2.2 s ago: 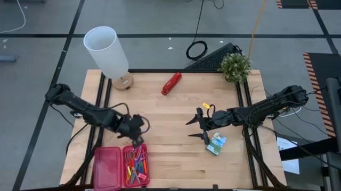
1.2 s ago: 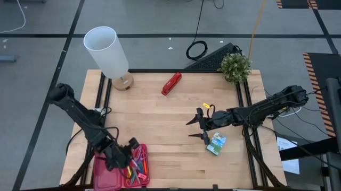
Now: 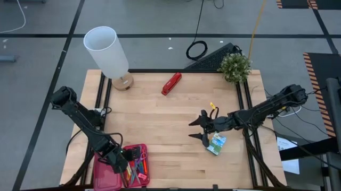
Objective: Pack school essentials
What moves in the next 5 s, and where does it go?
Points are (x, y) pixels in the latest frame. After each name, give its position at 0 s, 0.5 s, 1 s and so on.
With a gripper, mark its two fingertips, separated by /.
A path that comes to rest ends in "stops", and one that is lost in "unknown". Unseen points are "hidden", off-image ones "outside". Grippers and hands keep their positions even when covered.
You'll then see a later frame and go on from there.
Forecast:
crayon box: (216, 144) (216, 144) (216, 144) (216, 144) (216, 144) (216, 145) (216, 145) (215, 146) (211, 147) (204, 149) (196, 149)
robot's left gripper: (135, 160)/(130, 161) (145, 148)/(143, 151) (152, 139)/(152, 142) (153, 136)/(153, 137) (154, 134)/(154, 135) (154, 135)/(154, 136) (154, 135)/(155, 136) (155, 135)/(155, 136) (155, 135)/(155, 136) (169, 142)/(168, 147) (184, 144)/(182, 155)
robot's right gripper: (189, 135)/(189, 125) (196, 145)/(197, 135) (213, 151)/(209, 138) (219, 151)/(209, 139) (220, 149)/(210, 138) (220, 151)/(211, 140) (222, 150)/(212, 139) (220, 150)/(211, 140) (215, 152)/(208, 142) (207, 157)/(201, 146) (194, 154)/(191, 145)

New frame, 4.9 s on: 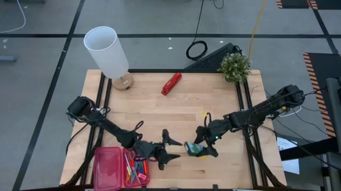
crayon box: (196, 150) (195, 147) (196, 145) (194, 145) (183, 151) (161, 170) (138, 169) (139, 167) (138, 170) (139, 169) (140, 167)
robot's left gripper: (182, 145)/(180, 156) (191, 140)/(188, 151) (191, 140)/(189, 147) (188, 142)/(187, 146) (178, 147)/(178, 151) (159, 164)/(159, 168) (136, 165)/(135, 168) (139, 161)/(138, 164) (138, 165)/(137, 167) (140, 161)/(139, 166) (141, 153)/(140, 162)
robot's right gripper: (197, 157)/(193, 147) (193, 150)/(190, 142) (195, 150)/(191, 143) (193, 148)/(188, 140) (197, 143)/(190, 131) (198, 142)/(194, 127) (199, 142)/(195, 127) (199, 142)/(195, 127) (200, 144)/(196, 129) stops

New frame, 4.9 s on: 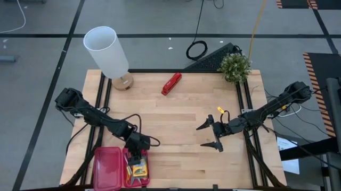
robot's left gripper: (140, 156)/(140, 164) (143, 151)/(141, 160) (152, 136)/(151, 143) (156, 123)/(156, 126) (155, 119)/(155, 120) (153, 109)/(153, 110) (150, 113)/(150, 113) (145, 115)/(145, 115) stops
robot's right gripper: (200, 145)/(196, 130) (200, 145)/(196, 130) (199, 142)/(196, 127) (200, 125)/(201, 117) (206, 116)/(206, 116) (208, 119)/(208, 119) (208, 123)/(208, 123) (209, 124)/(209, 124) (213, 122)/(213, 122) (216, 120)/(216, 120) (214, 114)/(214, 114)

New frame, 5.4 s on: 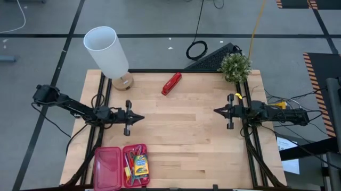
robot's left gripper: (145, 118)/(145, 118) (141, 124)/(141, 124) (135, 124)/(135, 124) (135, 120)/(135, 120) (133, 116)/(133, 116) (134, 112)/(134, 113) stops

